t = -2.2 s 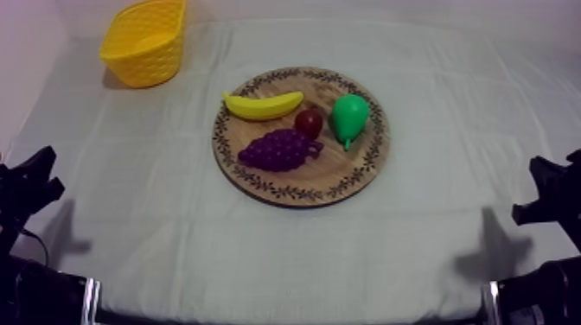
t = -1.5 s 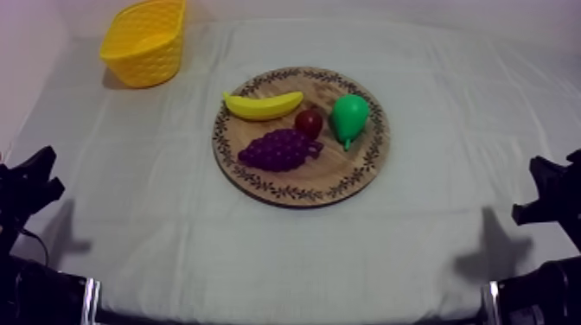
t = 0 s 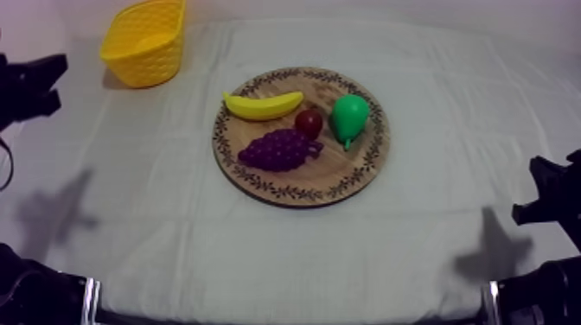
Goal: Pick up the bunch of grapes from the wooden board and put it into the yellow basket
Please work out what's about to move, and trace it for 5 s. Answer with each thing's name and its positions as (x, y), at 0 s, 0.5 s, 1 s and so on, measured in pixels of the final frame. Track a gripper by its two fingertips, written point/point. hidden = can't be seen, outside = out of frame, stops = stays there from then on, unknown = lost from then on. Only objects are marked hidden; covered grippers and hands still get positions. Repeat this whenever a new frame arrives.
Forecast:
robot's left gripper: (66, 76)/(66, 76) (124, 35)/(124, 35) (181, 23)/(181, 23) (225, 46)/(225, 46) (254, 64)/(254, 64) (247, 82)/(247, 82) (235, 90)/(244, 123) (228, 91)/(244, 154) (242, 111)/(260, 170) (263, 126)/(282, 180) (266, 130)/(287, 179)

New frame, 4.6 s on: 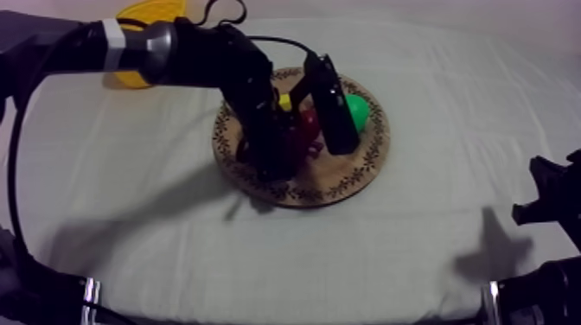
purple bunch of grapes: (280, 150) (280, 150) (280, 150) (276, 147) (281, 153) (267, 111) (186, 88) (131, 46) (109, 13) (117, 2) (130, 13)
robot's left gripper: (265, 128)/(283, 181) (265, 129)/(286, 178) (265, 129)/(285, 177) (267, 136)/(282, 169) (270, 141)/(288, 177) (265, 106)/(290, 144) (178, 82)/(208, 109) (114, 60)/(147, 74) (88, 10)/(122, 8) (103, 1)/outside (125, 15)/(154, 10)

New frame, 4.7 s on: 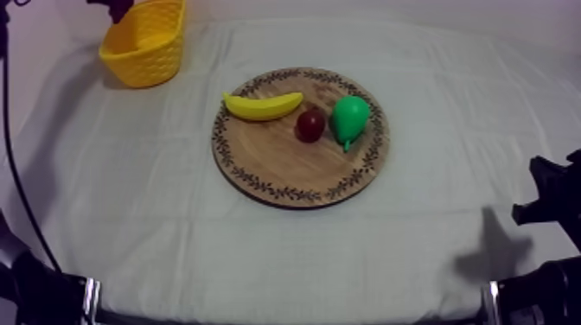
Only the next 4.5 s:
purple bunch of grapes: (123, 2) (135, 20) (147, 39) (152, 46) stops
robot's left gripper: (111, 4)/outside (131, 28)/(160, 24) (129, 28)/(170, 22) (120, 27)/(160, 20) (94, 42)/(118, 37) (53, 118)/(68, 114) (57, 179)/(65, 179) (59, 171)/(59, 171) (58, 165)/(59, 165) (56, 162)/(56, 162)

